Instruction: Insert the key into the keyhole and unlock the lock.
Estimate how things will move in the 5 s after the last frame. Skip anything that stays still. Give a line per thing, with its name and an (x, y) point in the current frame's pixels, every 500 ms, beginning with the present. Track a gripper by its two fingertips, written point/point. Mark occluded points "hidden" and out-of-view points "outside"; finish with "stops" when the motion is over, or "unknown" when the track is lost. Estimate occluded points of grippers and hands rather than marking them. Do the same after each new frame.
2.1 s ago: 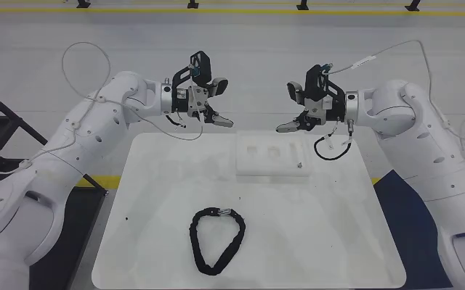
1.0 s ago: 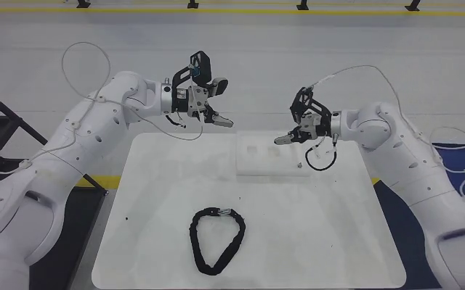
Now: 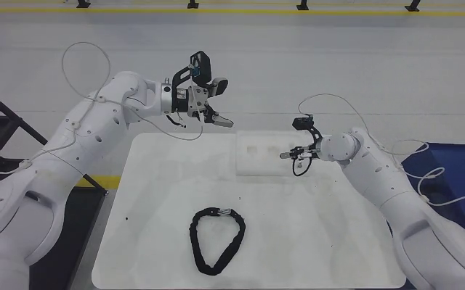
small silver key: (299, 166) (299, 166) (299, 166) (299, 166) (299, 166) (299, 164) (297, 160) (294, 152) (286, 157) (291, 153) (294, 150)
robot's right gripper: (279, 156)/(307, 153) (279, 157)/(307, 153) (278, 163)/(309, 161) (291, 165)/(308, 164) (293, 165)/(303, 164) (297, 166)/(301, 166) (298, 160)/(299, 160) (292, 150)/(292, 150) (288, 154)/(288, 154) (297, 147)/(298, 147) (297, 147)/(298, 147)

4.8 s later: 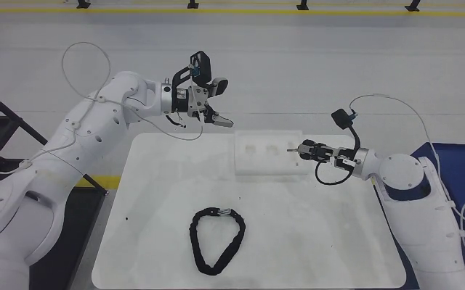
small silver key: (294, 150) (294, 150) (294, 150) (294, 150) (294, 150) (294, 150) (294, 150) (294, 150) (294, 150) (287, 163) (277, 174)
black chain lock: (217, 240) (217, 240) (217, 240) (217, 240) (217, 240) (217, 240) (217, 240) (217, 240) (219, 236) (229, 215) (244, 199)
robot's left gripper: (226, 83)/(232, 126) (222, 97)/(229, 137) (218, 155)/(219, 192) (221, 175)/(216, 213) (222, 176)/(217, 214) (221, 187)/(220, 227) (222, 191)/(222, 231) (225, 200)/(225, 220) (232, 205)/(232, 207) (238, 189)/(238, 190) (255, 178)/(254, 180)
robot's right gripper: (297, 147)/(298, 147) (297, 147)/(298, 147) (297, 147)/(298, 147) (297, 147)/(298, 147) (297, 147)/(298, 147) (297, 147)/(298, 147) (297, 147)/(298, 147) (297, 147)/(298, 147) (297, 147)/(298, 147) (289, 159)/(290, 159) (278, 172)/(278, 172)

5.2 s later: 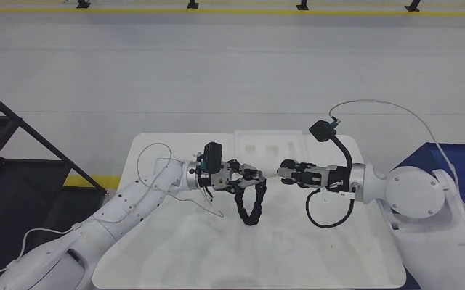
small silver key: (274, 175) (274, 174) (279, 177) (278, 178) (278, 177) (277, 176) (277, 175) (276, 176) (276, 179) (277, 183) (278, 186)
black chain lock: (251, 197) (250, 186) (255, 195) (257, 191) stops
robot's left gripper: (260, 176)/(260, 177) (261, 175)/(261, 177) (263, 171)/(263, 173) (268, 177)/(268, 178) (269, 174)/(269, 176) (269, 174)/(269, 176) (269, 175)/(269, 177) (268, 175)/(268, 177) (269, 176)/(269, 178) (267, 176)/(267, 178) (270, 181)/(270, 183)
robot's right gripper: (276, 171)/(277, 171) (277, 170)/(277, 170) (282, 173)/(282, 172) (278, 175)/(278, 174) (278, 173)/(278, 173) (276, 173)/(277, 173) (278, 173)/(278, 172) (277, 174)/(277, 174) (276, 175)/(277, 175) (278, 182)/(278, 182) (279, 185)/(279, 185)

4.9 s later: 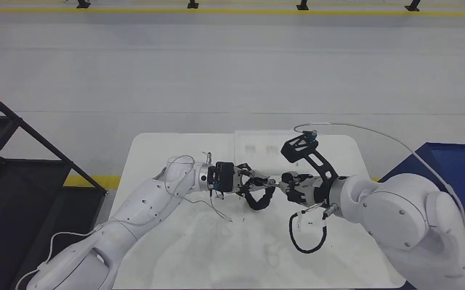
small silver key: (278, 186) (278, 187) (278, 186) (278, 187) (277, 188) (277, 189) (277, 192) (275, 196) stops
robot's right gripper: (279, 185)/(280, 184) (278, 186)/(279, 185) (278, 186)/(278, 186) (278, 188)/(278, 187) (277, 189)/(278, 189) (276, 190)/(277, 189) (276, 193)/(276, 192) (276, 199)/(276, 199) (274, 201)/(275, 201) (273, 199)/(274, 198) (273, 196)/(274, 196)

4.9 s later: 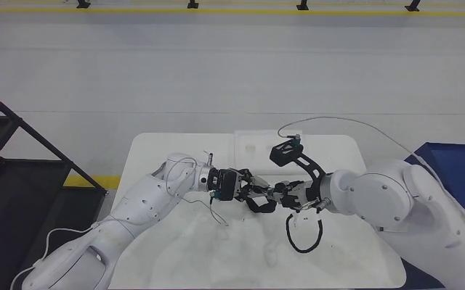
small silver key: (272, 195) (274, 194) (275, 193) (277, 191) (277, 191) (276, 190) (274, 186) (274, 174) (277, 168) (282, 168) (280, 170)
robot's left gripper: (269, 189)/(269, 190) (268, 187)/(267, 189) (268, 188)/(268, 190) (270, 190)/(269, 191) (270, 189)/(269, 190) (271, 189)/(271, 190) (273, 187)/(272, 189) (266, 179)/(265, 180) (267, 174)/(267, 175) (274, 174)/(274, 176) (275, 175)/(275, 176)
robot's right gripper: (273, 196)/(274, 196) (276, 192)/(276, 192) (276, 192)/(277, 192) (276, 191)/(276, 190) (276, 190)/(276, 190) (275, 189)/(275, 188) (252, 187)/(277, 167) (269, 209)/(293, 165) (270, 208)/(293, 165) (274, 211)/(288, 157) (270, 215)/(283, 161)

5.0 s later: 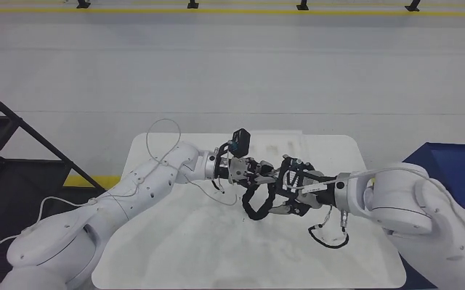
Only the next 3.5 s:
small silver key: (280, 170) (281, 175) (280, 183) (278, 185) (275, 188) (268, 199) (264, 206) (263, 205)
black chain lock: (259, 195) (259, 197) (259, 200) (263, 207) (262, 209) (262, 217) (261, 223) (259, 225)
robot's left gripper: (275, 175)/(275, 176) (273, 180)/(273, 182) (274, 188)/(274, 189) (274, 189)/(274, 191) (263, 187)/(262, 188) (256, 195)/(256, 196) (257, 175)/(256, 209) (242, 137)/(239, 180)
robot's right gripper: (270, 215)/(283, 161) (286, 213)/(293, 157) (280, 190)/(282, 174) (277, 181)/(277, 181) (277, 198)/(289, 162) (282, 205)/(298, 160) (280, 201)/(295, 160) (281, 180)/(289, 138)

